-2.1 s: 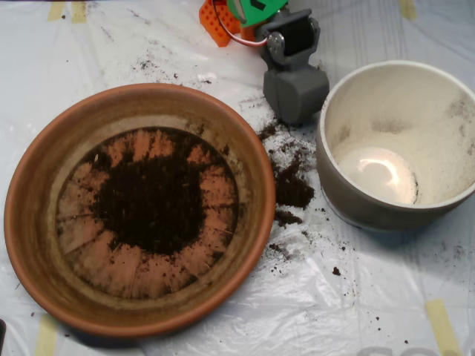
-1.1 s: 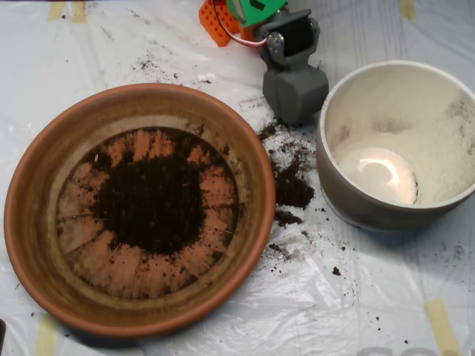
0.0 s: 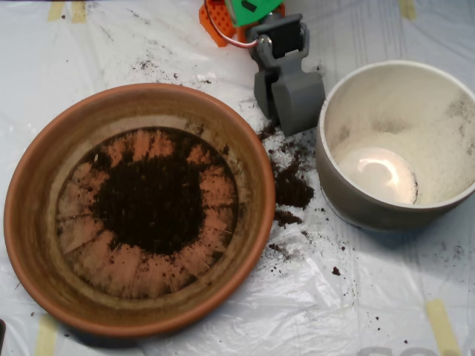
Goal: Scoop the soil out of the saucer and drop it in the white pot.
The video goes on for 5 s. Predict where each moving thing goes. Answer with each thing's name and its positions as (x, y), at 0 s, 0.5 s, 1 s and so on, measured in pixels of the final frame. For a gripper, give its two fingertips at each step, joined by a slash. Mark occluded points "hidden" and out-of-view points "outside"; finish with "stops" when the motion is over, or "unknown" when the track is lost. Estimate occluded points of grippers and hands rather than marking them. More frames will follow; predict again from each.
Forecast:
gripper: (292, 124)/(303, 126) (258, 105)/(263, 100) (207, 133)/(197, 148) (196, 154)/(178, 187) (186, 182)/(165, 234) (179, 195)/(159, 247) (176, 203)/(174, 207) (168, 197)/(167, 198) (193, 153)/(192, 154) (232, 121)/(232, 122) (316, 110)/(317, 110)

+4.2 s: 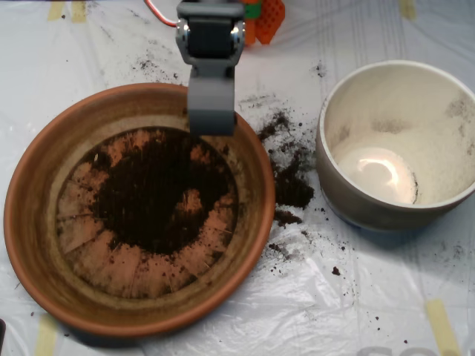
gripper: (209, 135)/(208, 136) (259, 109)/(259, 110) (358, 105)/(360, 105) (412, 104)/(441, 109) (406, 108)/(470, 122) (302, 138)/(316, 166) (154, 168)/(114, 209) (159, 162)/(122, 217) (163, 159)/(130, 227) (162, 163)/(129, 234) (161, 183)/(136, 239)

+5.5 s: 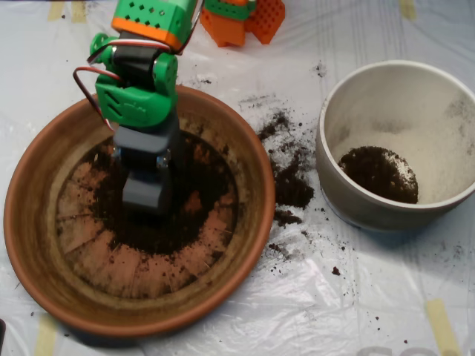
gripper: (150, 199)/(145, 208) (167, 183)/(166, 185) (219, 131)/(219, 133) (345, 106)/(346, 106) (391, 140)/(407, 147) (401, 123)/outside (377, 125)/(453, 168) (170, 151)/(129, 213) (128, 168)/(84, 234) (136, 166)/(98, 231) (140, 168)/(114, 223)

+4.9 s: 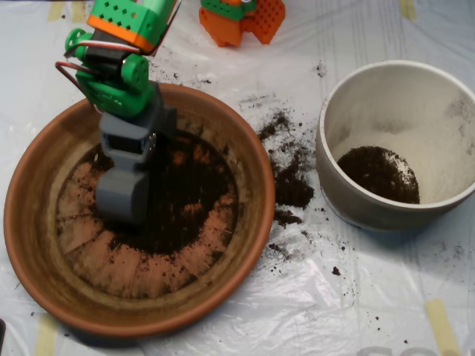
gripper: (143, 164)/(114, 226) (123, 186)/(111, 206) (121, 196)/(111, 211) (131, 189)/(131, 190) (176, 151)/(176, 151) (276, 113)/(276, 113) (385, 103)/(385, 104) (388, 100)/outside (366, 110)/(439, 142) (179, 138)/(146, 186) (113, 142)/(60, 192)

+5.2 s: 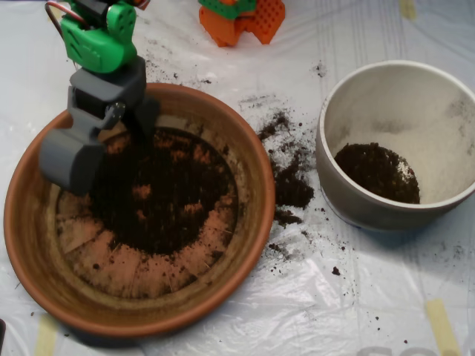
gripper: (111, 146)/(54, 191) (124, 168)/(76, 215) (113, 179)/(71, 221) (96, 189)/(59, 224) (93, 193)/(92, 194) (143, 162)/(142, 163) (253, 112)/(253, 113) (383, 91)/(384, 91) (392, 101)/(474, 121) (386, 105)/(449, 128) (229, 131)/(225, 168)

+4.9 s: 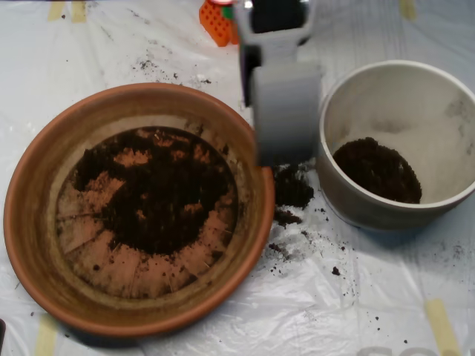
gripper: (268, 124)/(279, 158) (172, 149)/(152, 203) (169, 162)/(141, 236) (162, 182)/(134, 260) (178, 176)/(156, 255) (165, 189)/(139, 268) (157, 208)/(140, 253) (155, 205)/(155, 206) (213, 159)/(213, 160) (275, 117)/(275, 117) (390, 102)/(395, 104)

